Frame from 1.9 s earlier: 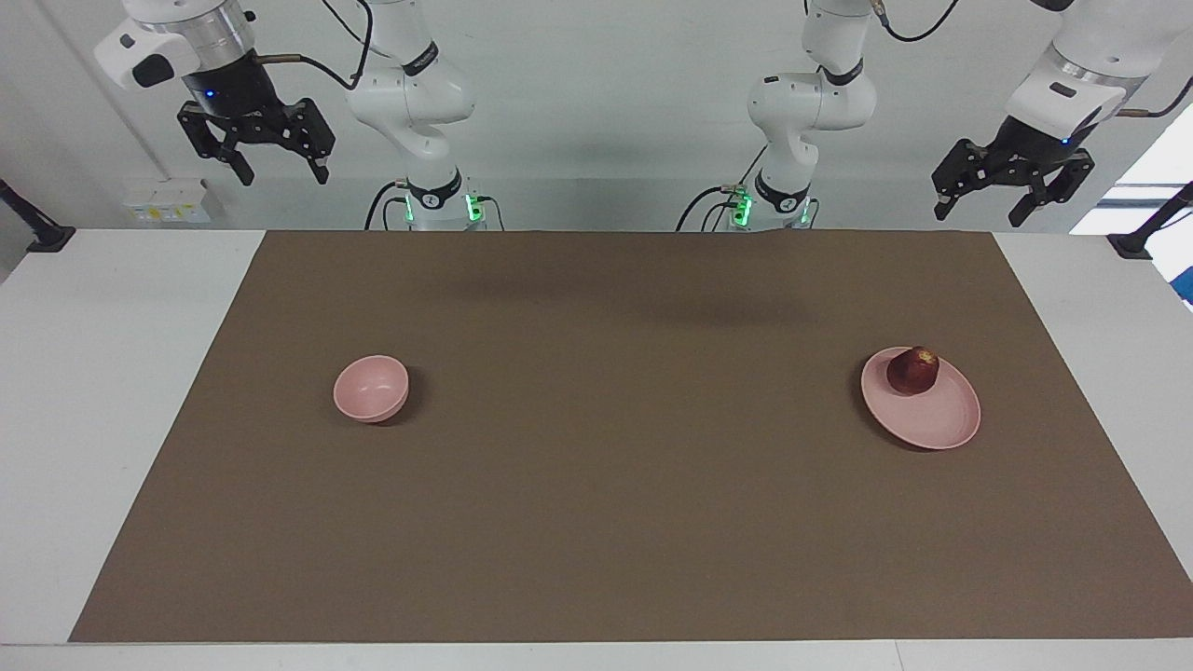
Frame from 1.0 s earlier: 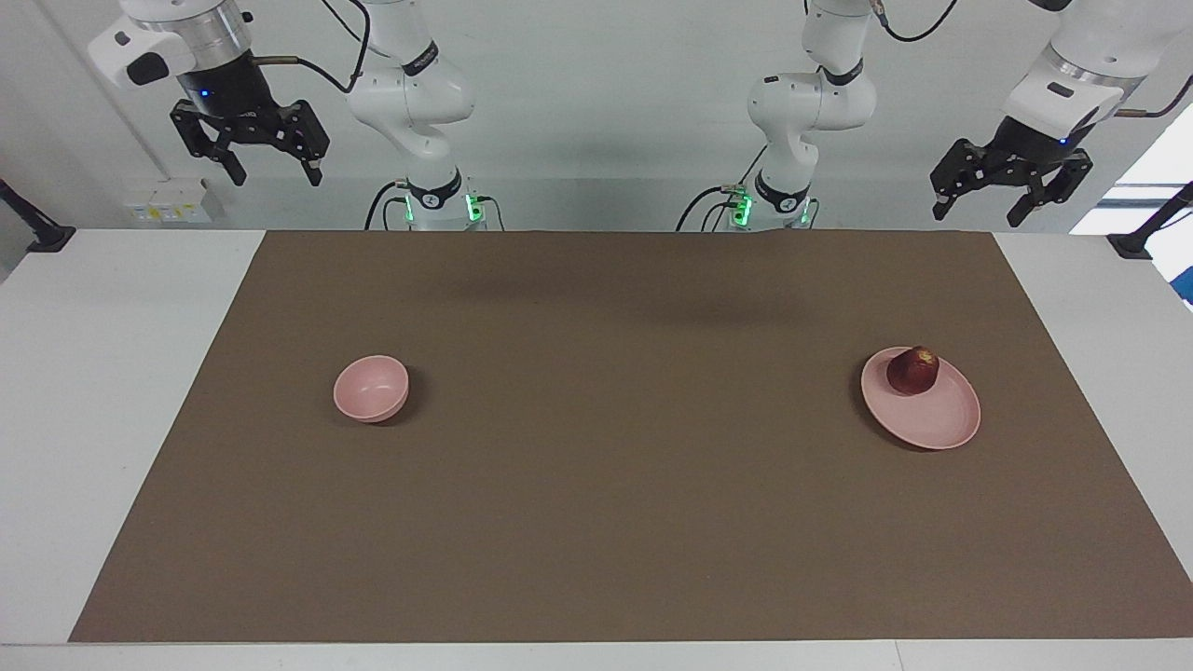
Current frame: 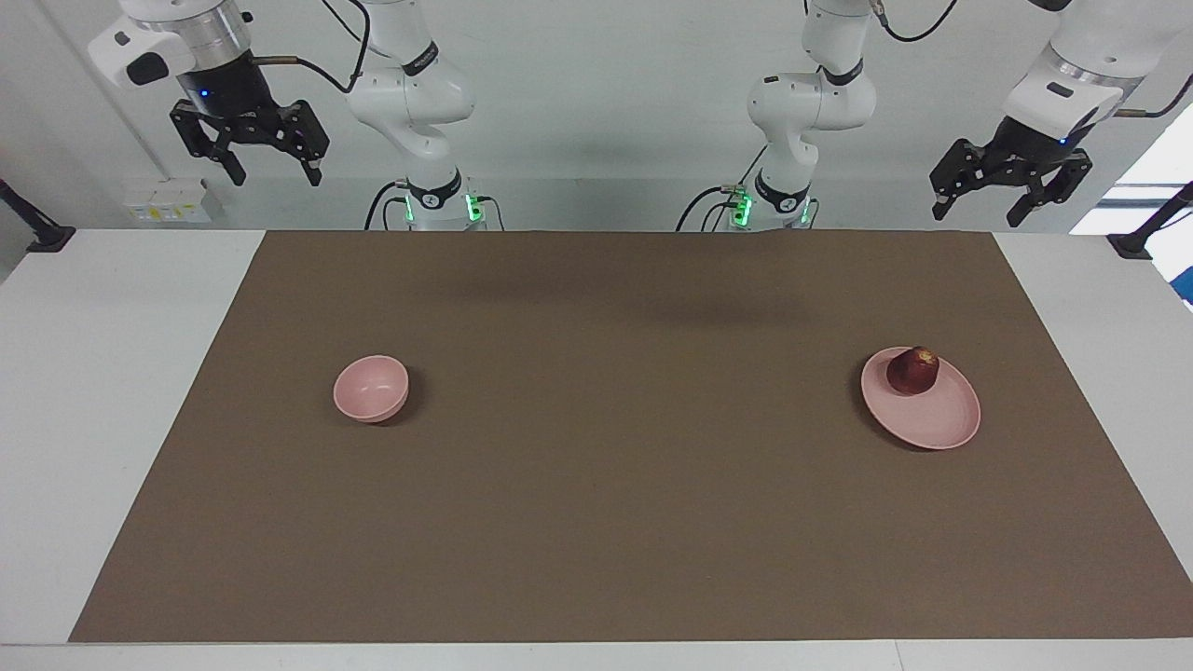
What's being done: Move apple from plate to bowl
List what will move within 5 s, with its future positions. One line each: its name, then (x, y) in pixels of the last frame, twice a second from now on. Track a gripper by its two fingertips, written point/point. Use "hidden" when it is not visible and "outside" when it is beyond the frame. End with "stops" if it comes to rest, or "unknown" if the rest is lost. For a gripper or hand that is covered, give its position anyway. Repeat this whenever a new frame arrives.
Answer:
red apple: (913, 371) (913, 371) (913, 371) (913, 371) (913, 371) (913, 371) (913, 371) (913, 371) (914, 372) (901, 361) (818, 336)
robot's left gripper: (942, 214)/(1011, 220) (942, 214)/(1011, 220) (941, 213)/(1010, 219) (944, 231)/(1014, 237) (926, 281)/(992, 290) (931, 327)/(992, 333) (906, 359)/(961, 363) (901, 372)/(953, 375) (899, 375)/(936, 377) (902, 368)/(942, 371) (807, 335)/(845, 342)
robot's right gripper: (243, 180)/(314, 180) (243, 180)/(314, 180) (243, 180)/(314, 180) (243, 180)/(314, 180) (242, 179)/(313, 180) (243, 180)/(314, 180) (250, 181)/(320, 182) (272, 192)/(340, 191) (271, 194)/(339, 193) (271, 200)/(339, 199) (291, 210)/(354, 209)

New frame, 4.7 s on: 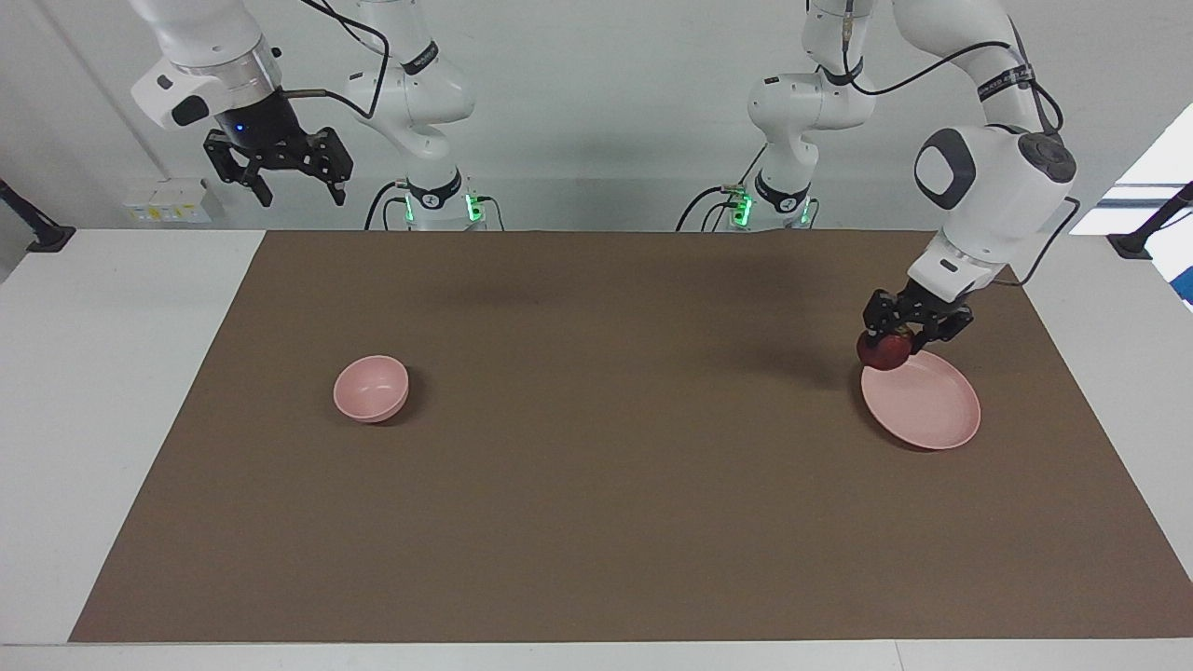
red apple: (884, 347) (761, 326) (675, 303) (632, 295) (609, 295) (602, 295) (598, 290) (595, 287) (594, 288) (588, 288) (556, 291)
robot's left gripper: (869, 345)/(909, 351) (748, 324)/(784, 331) (661, 297)/(694, 308) (621, 286)/(652, 300) (604, 284)/(633, 300) (594, 281)/(622, 298) (590, 279)/(618, 297) (583, 275)/(611, 293) (583, 275)/(611, 293) (582, 274)/(610, 292) (582, 266)/(620, 291)
robot's right gripper: (271, 201)/(339, 200) (317, 232)/(374, 232) (396, 280)/(436, 292) (453, 275)/(472, 305) (515, 272)/(525, 314) (550, 266)/(560, 310) (571, 267)/(581, 310) (588, 263)/(599, 306) (590, 270)/(601, 303) (587, 272)/(602, 301) (555, 277)/(572, 303)

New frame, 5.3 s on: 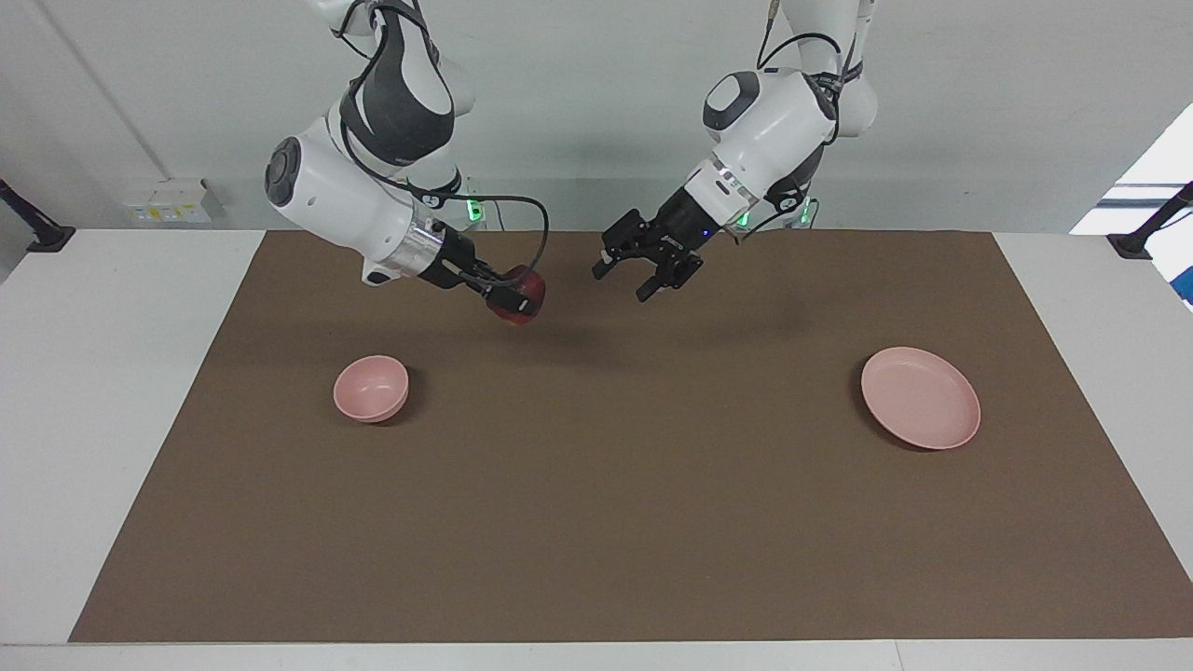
red apple: (516, 296) (435, 339) (383, 369) (375, 378) (370, 383) stops
robot's left gripper: (597, 274)/(636, 296) (681, 287)/(729, 300) (801, 290)/(861, 292) (904, 218)/(973, 224) (908, 211)/(978, 220) (916, 209)/(986, 218) (932, 205)/(1000, 212) stops
robot's right gripper: (510, 288)/(534, 308) (421, 333)/(460, 337) (362, 367)/(405, 363) (354, 376)/(396, 371) (346, 377)/(387, 371) (349, 377)/(390, 372) (350, 386)/(391, 380) (351, 387)/(392, 382) (344, 386)/(395, 380) (308, 374)/(366, 370) (281, 297)/(344, 298)

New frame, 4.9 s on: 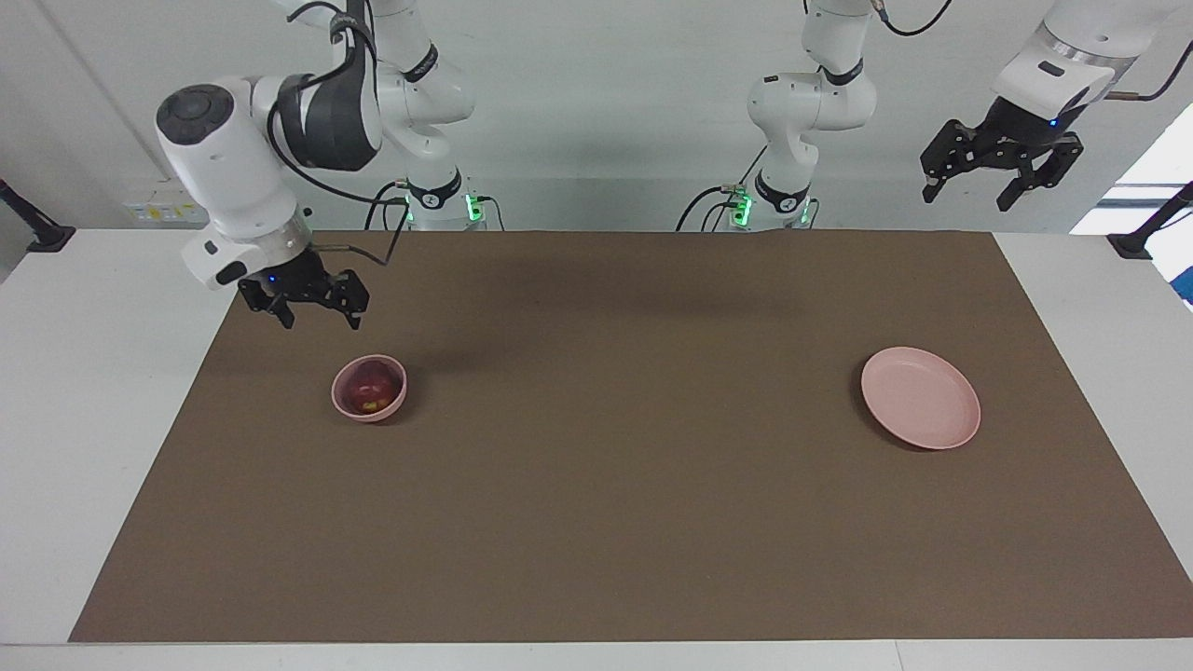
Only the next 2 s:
robot's right gripper: (292, 321)/(353, 322) (254, 237)/(321, 240) (234, 210)/(304, 213) (239, 204)/(308, 208) (240, 195)/(308, 198)

